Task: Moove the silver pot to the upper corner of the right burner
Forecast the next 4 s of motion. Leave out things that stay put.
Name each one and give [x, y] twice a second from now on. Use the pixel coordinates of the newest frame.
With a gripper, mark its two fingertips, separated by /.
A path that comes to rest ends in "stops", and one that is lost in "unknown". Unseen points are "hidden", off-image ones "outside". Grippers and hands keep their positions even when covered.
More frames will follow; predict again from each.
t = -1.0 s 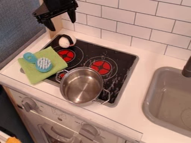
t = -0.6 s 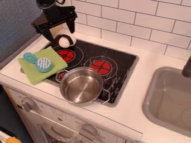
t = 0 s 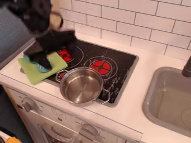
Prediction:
silver pot: [82, 86] [82, 86] [82, 86] [86, 85] [91, 79] [97, 65] [111, 50] [117, 52] [124, 54]
black robot gripper: [49, 69]/[72, 56] [54, 81]/[75, 72] [58, 93]/[77, 88] [65, 96]/[76, 93] [71, 90]/[76, 87] [76, 74]/[81, 72] [90, 59]/[96, 57] [98, 60]/[105, 58] [105, 60]/[114, 58]

